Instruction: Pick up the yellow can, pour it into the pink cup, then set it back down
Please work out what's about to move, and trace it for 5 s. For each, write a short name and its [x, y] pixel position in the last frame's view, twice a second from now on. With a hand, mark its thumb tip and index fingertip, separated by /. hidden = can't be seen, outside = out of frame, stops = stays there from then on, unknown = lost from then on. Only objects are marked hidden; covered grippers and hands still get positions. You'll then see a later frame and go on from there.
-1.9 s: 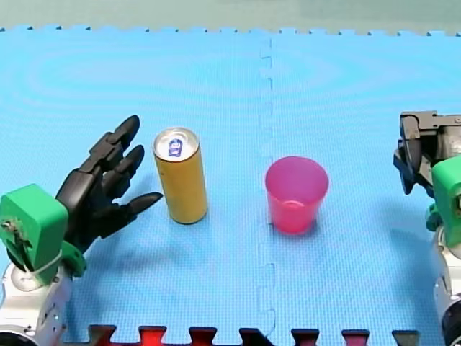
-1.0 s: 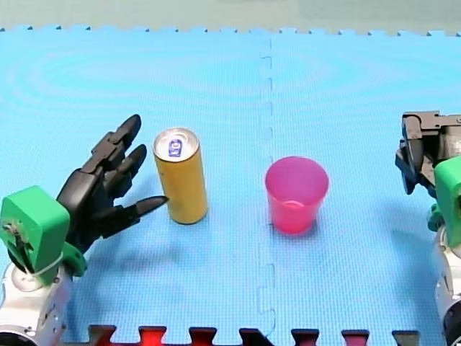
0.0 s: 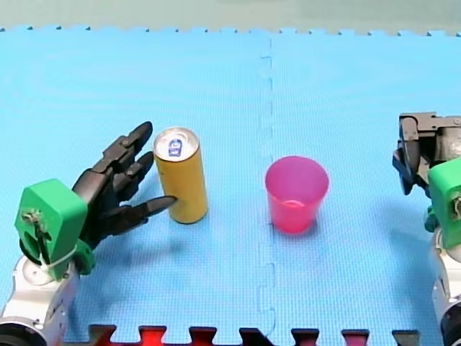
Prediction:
yellow can: [181, 177] [181, 177] [181, 177] [181, 177] [181, 177] [183, 177] [186, 178] [190, 185] [194, 186] [203, 182] [195, 172]
left hand: [176, 199]/[150, 123] [178, 196]/[159, 118] [180, 191]/[169, 118] [181, 187]/[179, 121] [181, 182]/[189, 125] [185, 176]/[194, 124] [192, 180]/[202, 128] [196, 192]/[205, 139] [203, 194]/[208, 143] [218, 188]/[209, 141] [215, 174]/[197, 133]
right hand: [406, 193]/[414, 172] [407, 196]/[415, 175] [406, 198]/[414, 177] [406, 199]/[414, 178] [406, 200]/[415, 180] [406, 200]/[415, 180] [408, 200]/[417, 178] [409, 202]/[418, 180] stops

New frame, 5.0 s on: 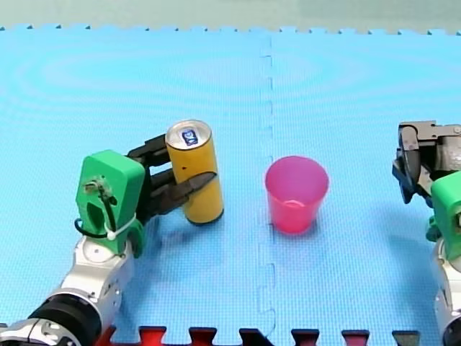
yellow can: [195, 172] [189, 164] [189, 138] [190, 116] [206, 95] [231, 90] [244, 102] [238, 105] [238, 109] [240, 108] [219, 99]
left hand: [215, 174]/[197, 133] [208, 165]/[189, 125] [212, 147]/[192, 100] [217, 138]/[199, 76] [238, 125]/[222, 52] [259, 124]/[251, 47] [260, 138]/[269, 65] [246, 141]/[269, 73] [246, 145]/[271, 76] [249, 144]/[272, 75] [239, 133]/[241, 59]
right hand: [407, 203]/[415, 182] [406, 202]/[413, 182] [403, 202]/[410, 182] [401, 202]/[407, 182] [398, 205]/[403, 184] [396, 203]/[401, 184] [395, 202]/[400, 182] stops

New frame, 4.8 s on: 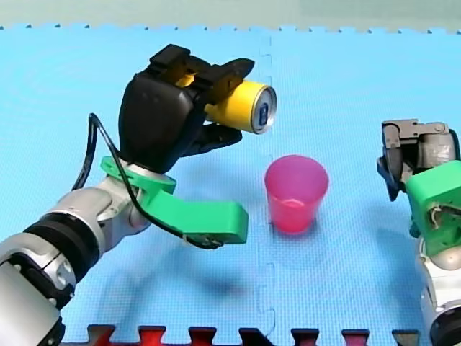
yellow can: [226, 99] [211, 99] [201, 107] [191, 121] [181, 136] [177, 151] [179, 166] [180, 176] [179, 180] [183, 185] [187, 190]
left hand: [241, 136]/[254, 63] [236, 130]/[227, 56] [233, 133]/[210, 64] [216, 137]/[192, 81] [202, 143]/[175, 97] [199, 160]/[174, 114] [203, 178]/[183, 128] [204, 187]/[186, 137] [202, 188]/[181, 141] [207, 197]/[185, 145] [212, 206]/[191, 149]
right hand: [393, 200]/[398, 180] [393, 202]/[398, 182] [391, 203]/[397, 182] [394, 204]/[399, 184] [396, 205]/[402, 185] [398, 206]/[405, 186] [401, 207]/[409, 186] [403, 206]/[412, 187] stops

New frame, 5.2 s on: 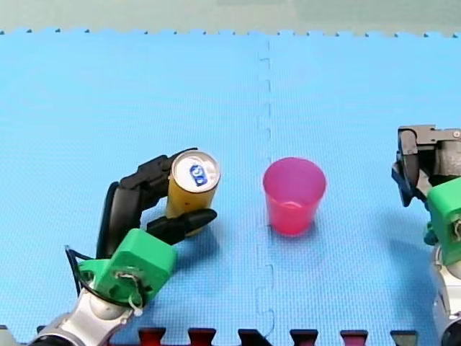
yellow can: [192, 192] [183, 193] [175, 193] [172, 194] [179, 193] [182, 192] [182, 192] [180, 191] [181, 190] [177, 184] [175, 181]
left hand: [216, 213]/[197, 150] [206, 211]/[185, 152] [197, 208]/[172, 155] [194, 208]/[168, 156] [201, 210]/[178, 156] [204, 209]/[183, 154] [204, 209]/[183, 154] [202, 208]/[182, 152] [202, 206]/[182, 150] [194, 197]/[174, 147] [197, 203]/[163, 140]

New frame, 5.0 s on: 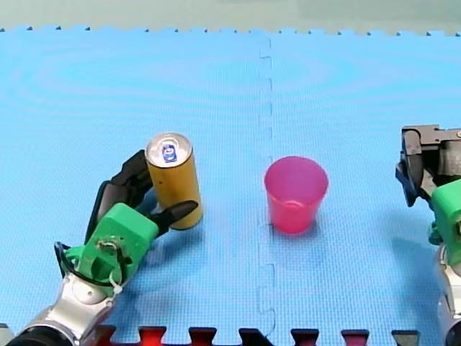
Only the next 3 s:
left hand: [197, 203]/[163, 140] [200, 217]/[156, 146] [199, 218]/[155, 146] [170, 183]/[141, 124] [150, 182]/[123, 125] [132, 201]/[112, 139] [123, 212]/[104, 146]

